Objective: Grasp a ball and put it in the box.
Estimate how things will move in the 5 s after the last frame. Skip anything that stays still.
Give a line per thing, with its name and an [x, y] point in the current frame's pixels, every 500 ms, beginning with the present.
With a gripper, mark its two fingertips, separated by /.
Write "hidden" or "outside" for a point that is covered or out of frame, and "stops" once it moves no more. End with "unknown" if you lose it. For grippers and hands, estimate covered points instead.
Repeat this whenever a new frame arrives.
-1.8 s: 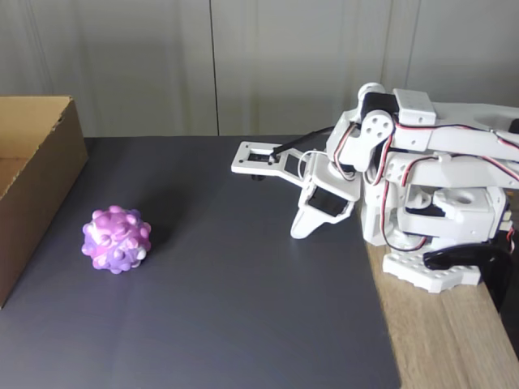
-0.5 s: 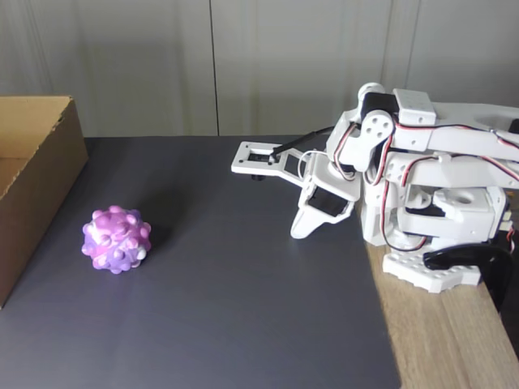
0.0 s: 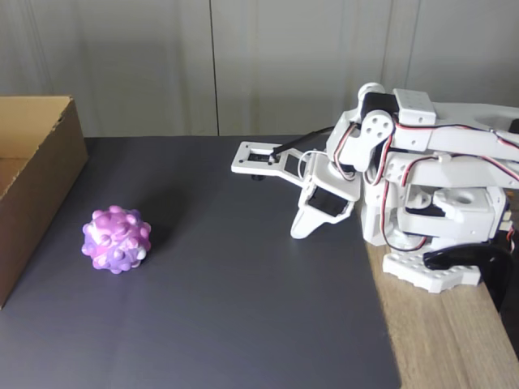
gripper: [192, 133]/[192, 134] [192, 133]/[192, 134] [192, 133]/[192, 134] [192, 133]/[192, 134] [195, 128]/[195, 128] [190, 109]/[190, 109] [171, 62]/[171, 62] outside [24, 45]/[24, 45] [10, 63]/[15, 79] [18, 51]/[32, 102]

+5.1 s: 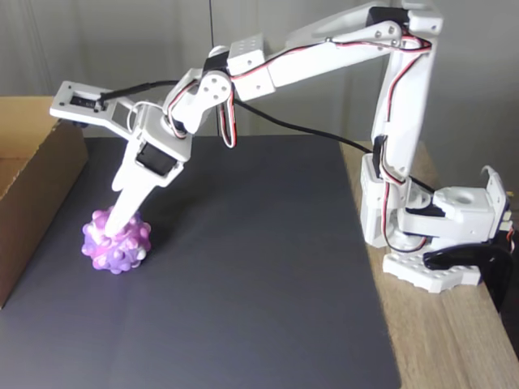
pink and purple bumpy ball: [116, 239] [116, 239] [114, 238] [109, 236] [95, 172] [34, 75] [0, 69] hidden hidden hidden [0, 182]
gripper: [20, 55]/[37, 113] [28, 93]/[53, 160] [25, 105]/[46, 157] [16, 106]/[30, 144] [18, 25]/[25, 62] outside outside outside outside outside outside

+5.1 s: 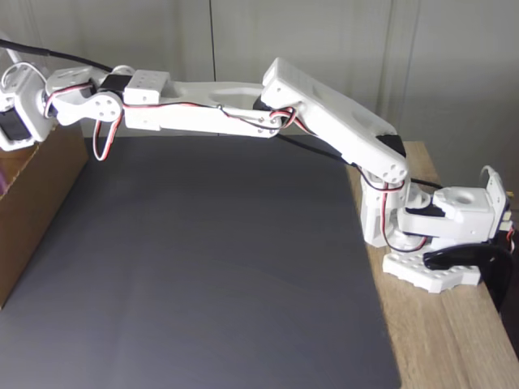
gripper: outside outside outside outside outside outside outside [157, 22]/[157, 22] [173, 53]/[173, 53] [182, 64]/[182, 64] [187, 88]/[187, 88]

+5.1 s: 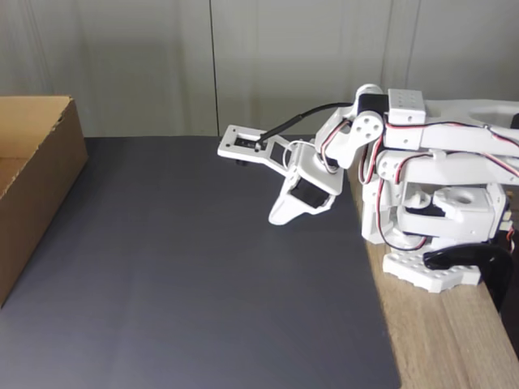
gripper: [189, 91]/[189, 91] [193, 103]/[193, 103] [198, 122]/[198, 122] stops

